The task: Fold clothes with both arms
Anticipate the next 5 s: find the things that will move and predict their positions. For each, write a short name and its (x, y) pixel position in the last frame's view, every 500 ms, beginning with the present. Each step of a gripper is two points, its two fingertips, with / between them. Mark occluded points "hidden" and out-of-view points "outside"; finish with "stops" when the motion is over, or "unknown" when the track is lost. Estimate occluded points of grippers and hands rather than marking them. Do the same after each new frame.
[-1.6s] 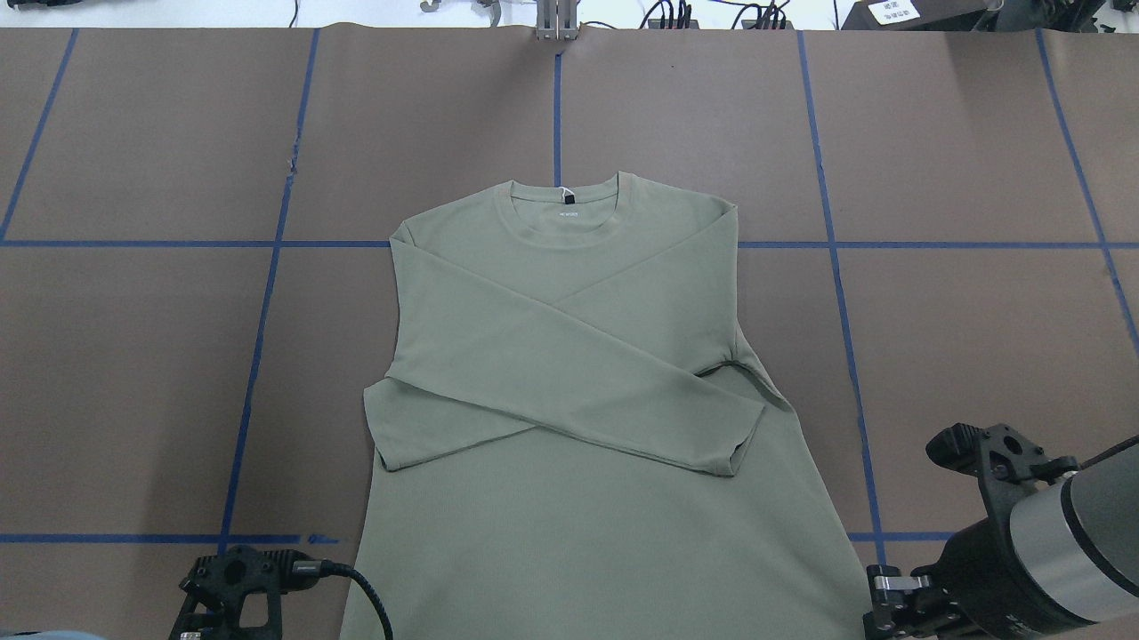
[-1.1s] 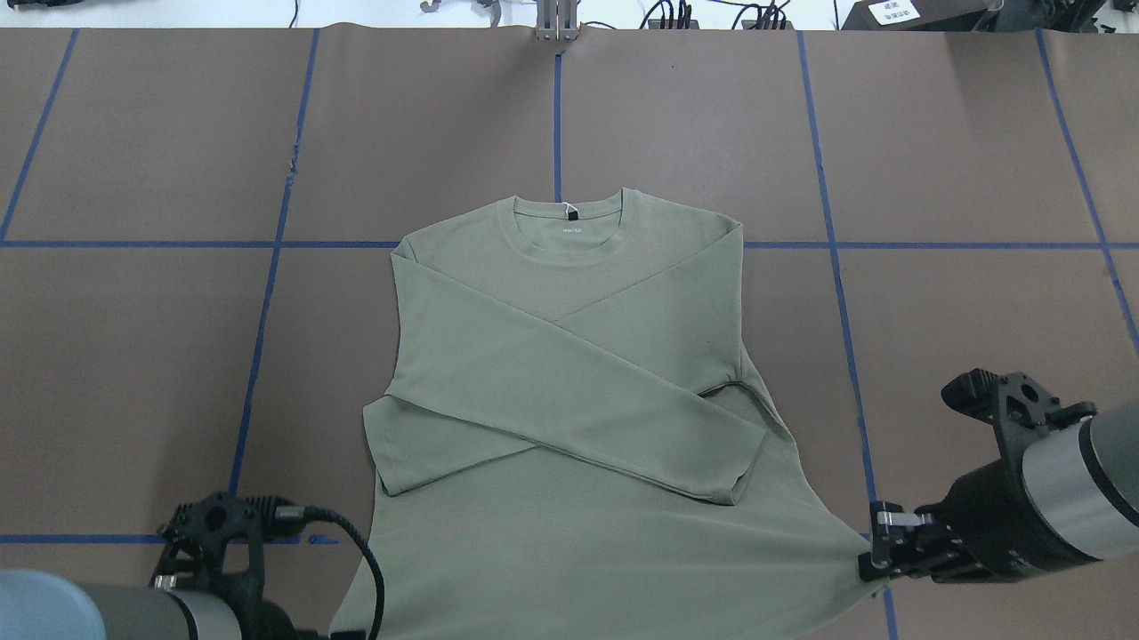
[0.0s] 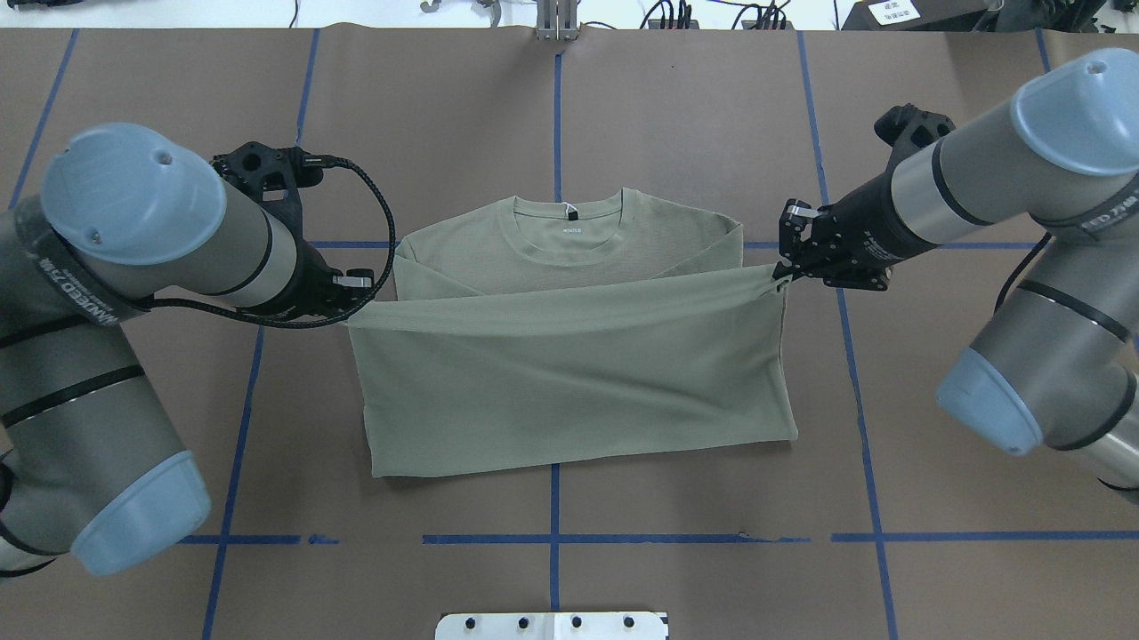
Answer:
olive green long-sleeve shirt: (571, 338) (572, 331) (573, 325) (573, 321) stops
robot's left gripper: (340, 310)/(342, 310) (357, 274)/(359, 274) (362, 255)/(364, 255) (368, 248)/(369, 247) (376, 241)/(377, 241) (370, 234)/(372, 234) (366, 229)/(368, 229) (371, 227)/(372, 227) (361, 228)/(386, 224) (340, 228)/(404, 217) (342, 226)/(406, 215)
robot's right gripper: (778, 274)/(780, 275) (752, 224)/(754, 225) (739, 203)/(741, 205) (739, 198)/(741, 199) (735, 197)/(737, 198) (736, 193)/(738, 194) (732, 190)/(733, 191) (729, 188)/(731, 189) (718, 182)/(745, 198) (723, 207)/(781, 237) (759, 333)/(822, 358)

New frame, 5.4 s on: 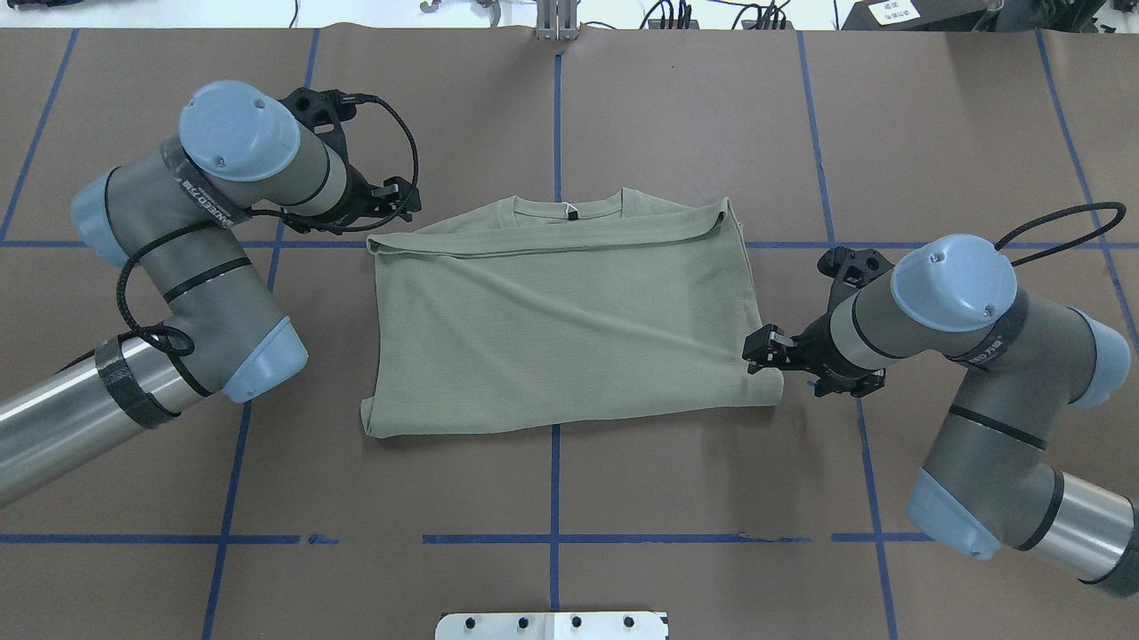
olive green long-sleeve shirt: (571, 315) (571, 315) (571, 315) (571, 315) (574, 320) (614, 363) (662, 425) (673, 443) (668, 441) stops
robot's left gripper: (343, 226)/(407, 215) (343, 226)/(407, 215) (343, 225)/(407, 214) (343, 226)/(407, 215) (344, 225)/(407, 215) (343, 225)/(406, 214) (342, 227)/(405, 216) (344, 228)/(408, 217) (349, 244)/(413, 234) (348, 284)/(413, 273) (344, 288)/(409, 277)
robot's right gripper: (754, 367)/(815, 387) (754, 374)/(808, 392) (756, 380)/(795, 392) (773, 386)/(773, 386) (779, 392)/(779, 392) (808, 502)/(808, 503) (832, 632)/(833, 632) outside (809, 534)/(884, 564) (796, 426)/(867, 458) (794, 420)/(865, 452)

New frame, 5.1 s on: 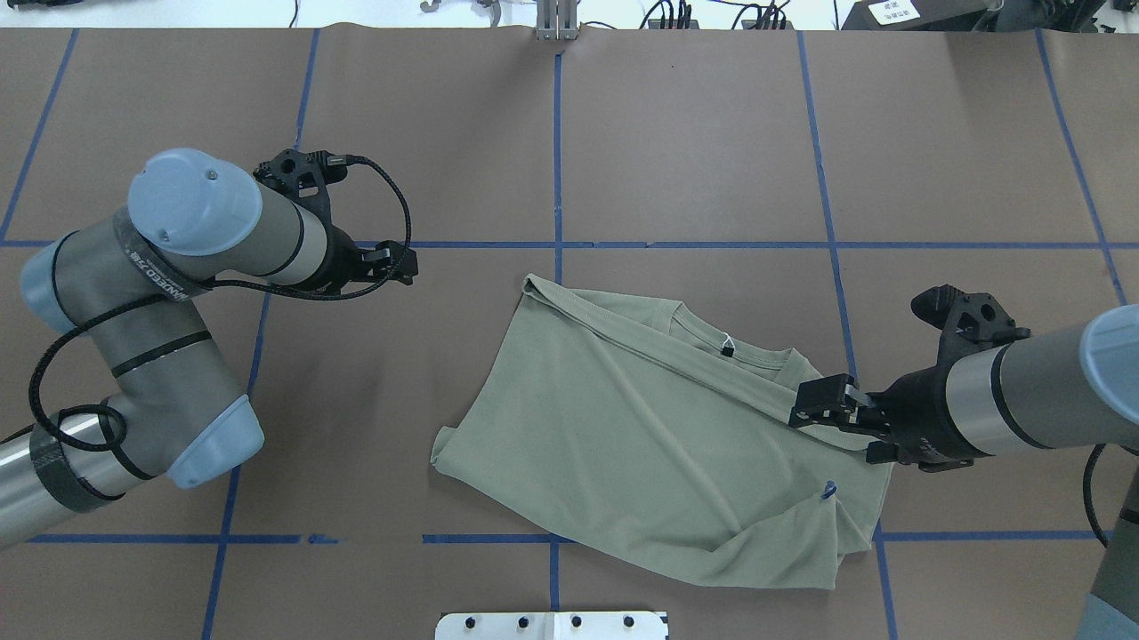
olive green long-sleeve shirt: (664, 439) (664, 439) (664, 439) (664, 439) (664, 439) (664, 439) (664, 439) (662, 437) (649, 416) (618, 361) (599, 324)
robot's left gripper: (342, 288)/(408, 277) (328, 325)/(395, 309) (415, 461)/(480, 439) (438, 464)/(492, 444) (444, 453)/(475, 442) (434, 457)/(473, 443) (426, 464)/(472, 447) (450, 458)/(456, 456) (430, 359)/(434, 358) (454, 220)/(458, 218) (473, 141)/(477, 140)
robot's right gripper: (793, 418)/(864, 451) (780, 369)/(848, 406) (786, 317)/(852, 358) (790, 304)/(856, 346) (790, 302)/(855, 345) (790, 303)/(856, 345) (791, 303)/(856, 345) (792, 302)/(857, 344) (794, 298)/(859, 341) (799, 291)/(864, 334) (803, 289)/(868, 333)

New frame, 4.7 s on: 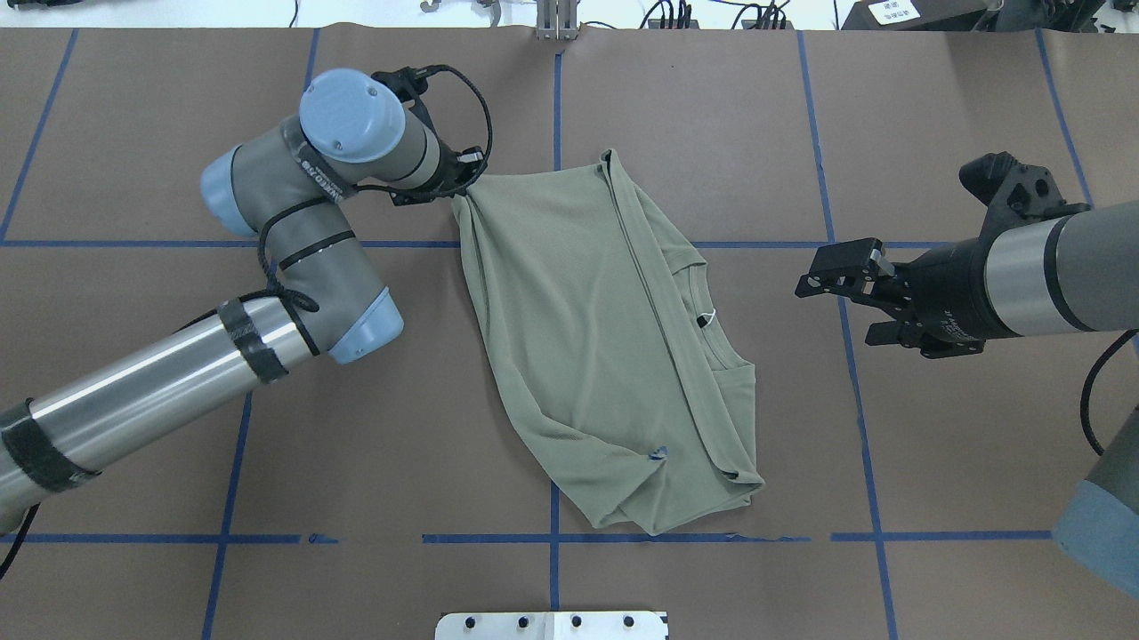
olive green long-sleeve shirt: (607, 341) (595, 315) (587, 299) (587, 299) (587, 299) (587, 299) (587, 299) (586, 301) stops
robot's left gripper: (458, 181)/(462, 180) (480, 131)/(484, 130) (457, 101)/(488, 92) (456, 122)/(513, 102) (526, 230)/(584, 201) (570, 318)/(629, 290) (580, 369)/(639, 342) (543, 408)/(605, 382) (504, 445)/(568, 422) (457, 403)/(524, 388) (404, 334)/(473, 326)
robot's right gripper: (801, 289)/(865, 333) (803, 289)/(867, 332) (802, 289)/(866, 332) (800, 290)/(864, 333) (807, 285)/(871, 329) (838, 264)/(901, 311) (841, 261)/(904, 308) (841, 258)/(904, 305) (843, 258)/(906, 305) (842, 259)/(905, 305) (801, 316)/(867, 354)

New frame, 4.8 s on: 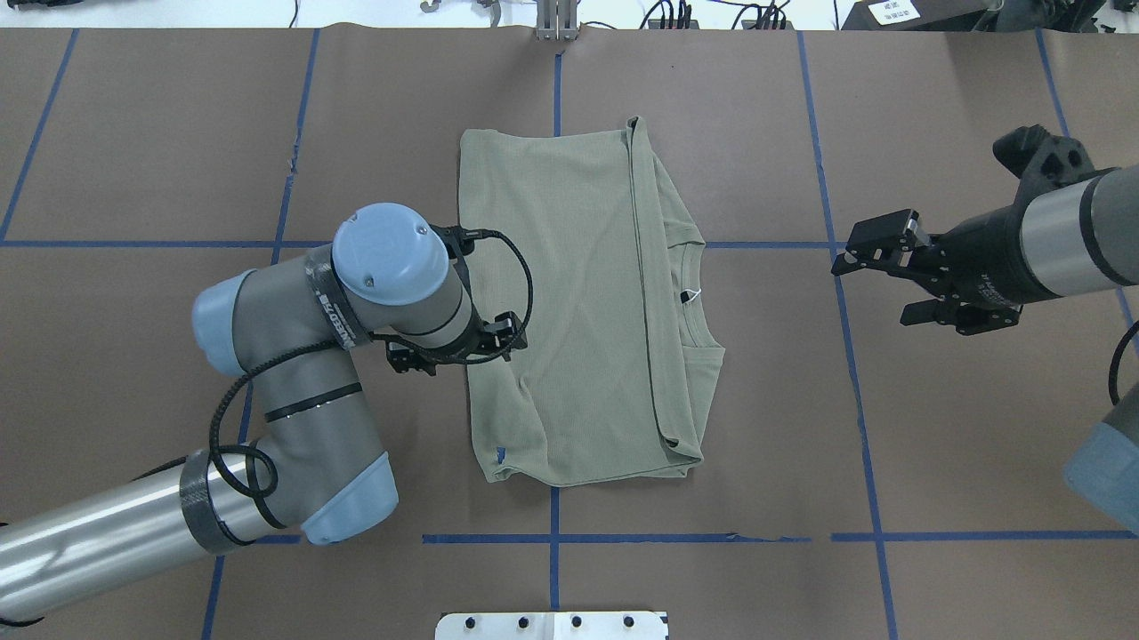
robot's left gripper: (427, 353)/(495, 342) (374, 322)/(445, 317) (368, 319)/(438, 315) (363, 322)/(432, 318) (363, 324)/(431, 321) (365, 327)/(433, 324) (368, 327)/(436, 323) stops
robot's right gripper: (826, 282)/(890, 325) (741, 366)/(811, 392) (644, 401)/(715, 406) (641, 439)/(710, 432) (659, 438)/(727, 429) (697, 433)/(765, 424) (753, 429)/(822, 420) (693, 397)/(762, 385) (661, 420)/(728, 406) (671, 421)/(736, 406) (684, 417)/(750, 403)

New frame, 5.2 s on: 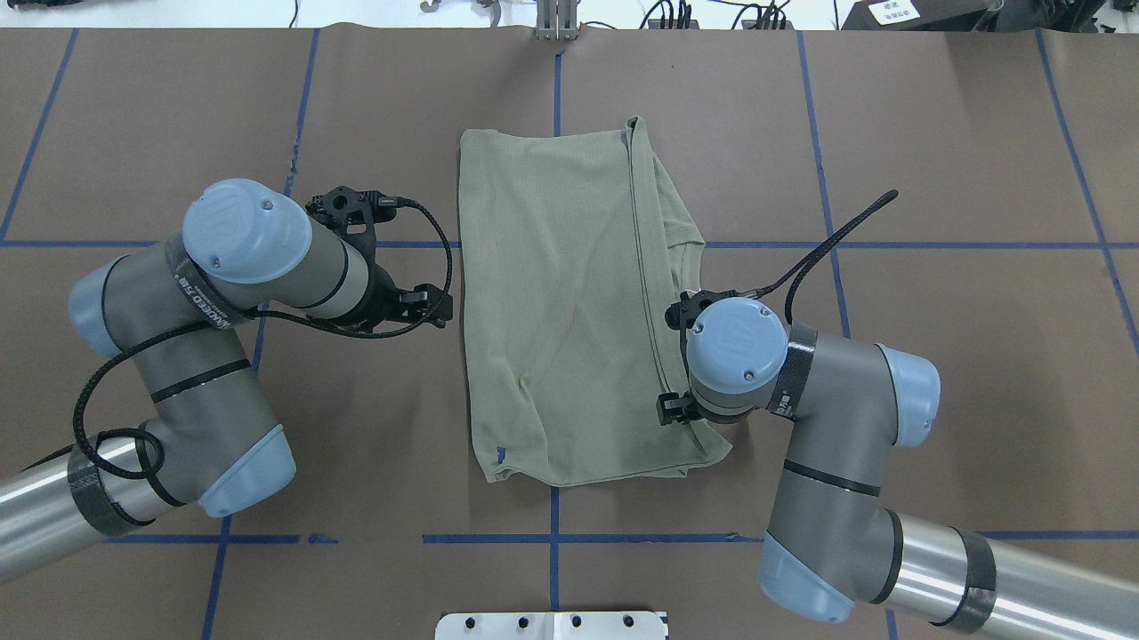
robot's left gripper: (375, 324)/(440, 321) (378, 324)/(444, 320) (380, 324)/(446, 320) (381, 324)/(447, 319) (384, 321)/(451, 316) (385, 313)/(453, 309) stops
robot's right gripper: (686, 416)/(752, 402) (702, 411)/(768, 398) (736, 402)/(802, 389) (758, 387)/(824, 373) (765, 347)/(833, 332) (683, 301)/(748, 286) (663, 314)/(726, 298) (678, 328)/(740, 312) (692, 331)/(753, 315) (704, 322)/(765, 306) (724, 310)/(786, 293)

